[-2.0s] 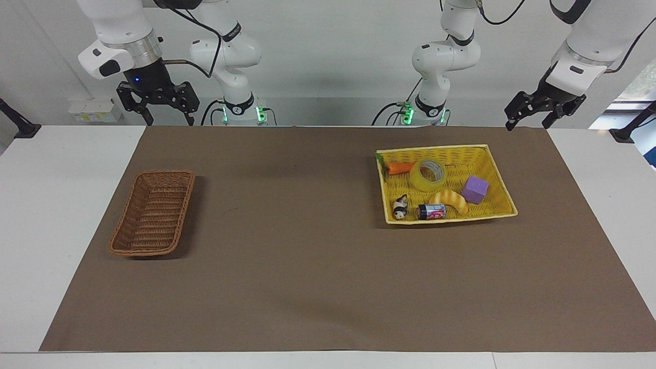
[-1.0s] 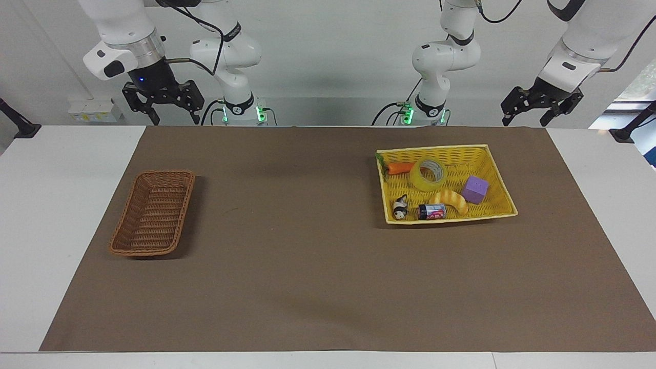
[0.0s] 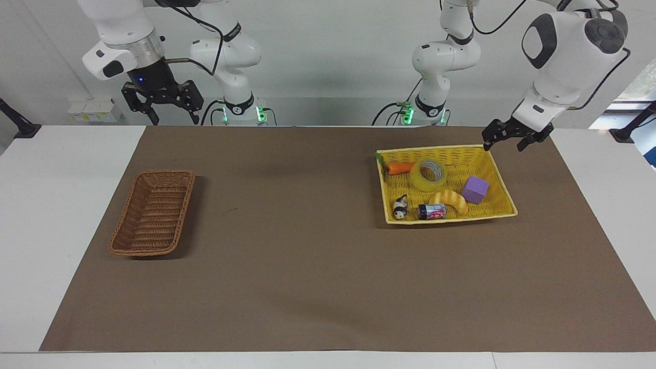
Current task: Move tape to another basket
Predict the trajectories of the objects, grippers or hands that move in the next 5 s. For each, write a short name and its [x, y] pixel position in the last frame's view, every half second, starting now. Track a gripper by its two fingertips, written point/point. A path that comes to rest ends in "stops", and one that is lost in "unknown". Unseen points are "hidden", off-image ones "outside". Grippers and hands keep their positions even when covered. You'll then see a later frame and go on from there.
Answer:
yellow tape roll: [428, 174] [428, 174] [428, 174] [429, 174] [434, 172] [447, 169] [419, 159] [364, 150] [332, 133] [322, 133] [317, 136]
robot's left gripper: [487, 149]/[518, 149] [456, 167]/[483, 168] [432, 170]/[455, 171] [428, 173]/[439, 173] [442, 175]/[447, 175] [457, 173]/[463, 173] [427, 166]/[434, 168] [374, 160]/[381, 163] [340, 143]/[347, 146] [332, 143]/[339, 147] [325, 143]/[333, 146]
robot's right gripper: [158, 122]/[195, 121] [158, 122]/[195, 121] [158, 122]/[195, 121] [158, 122]/[195, 121] [158, 122]/[195, 121] [160, 122]/[198, 121] [205, 133]/[241, 126] [264, 136]/[296, 123] [287, 142]/[314, 127] stops

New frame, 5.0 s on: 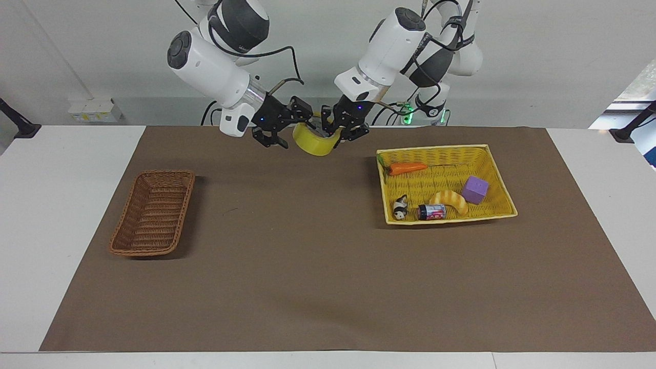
yellow tape roll: [317, 136] [312, 136] [312, 133] [313, 131] [309, 132] [264, 135] [211, 160] [172, 190] [159, 204] [160, 207] [157, 212]
robot's left gripper: [326, 143]/[333, 146] [321, 143]/[328, 146] [318, 142]/[334, 147] [325, 137]/[351, 144] [358, 139]/[377, 141] [378, 141]/[395, 141] [417, 162]/[442, 161] [473, 169]/[505, 170] [489, 160]/[522, 159] [495, 147]/[527, 145] [504, 135]/[537, 135]
robot's right gripper: [288, 144]/[313, 127] [294, 142]/[311, 130] [304, 138]/[304, 138] [308, 137]/[308, 137] [300, 138]/[300, 138] [259, 140]/[259, 140] [199, 172]/[199, 172] [166, 198]/[166, 198] [155, 208]/[155, 208] [157, 210]/[157, 210] [143, 214]/[160, 209]

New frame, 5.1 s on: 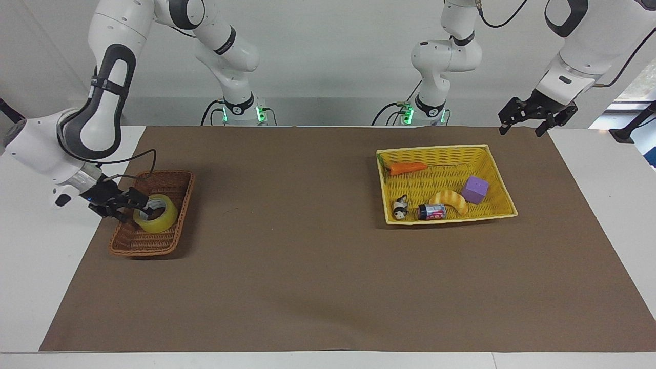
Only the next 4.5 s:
robot's left gripper: [504, 133]/[537, 134] [503, 130]/[537, 131] [505, 130]/[538, 129] [507, 130]/[540, 129] [508, 130]/[541, 129] [542, 128]/[572, 122] [535, 128]/[566, 124] [501, 128]/[535, 126] stops
robot's right gripper: [129, 219]/[152, 213] [130, 224]/[162, 223] [169, 187]/[201, 190] [155, 135]/[191, 139] [154, 119]/[190, 122] [151, 122]/[188, 124] [151, 123]/[188, 125] [155, 115]/[192, 116] stops

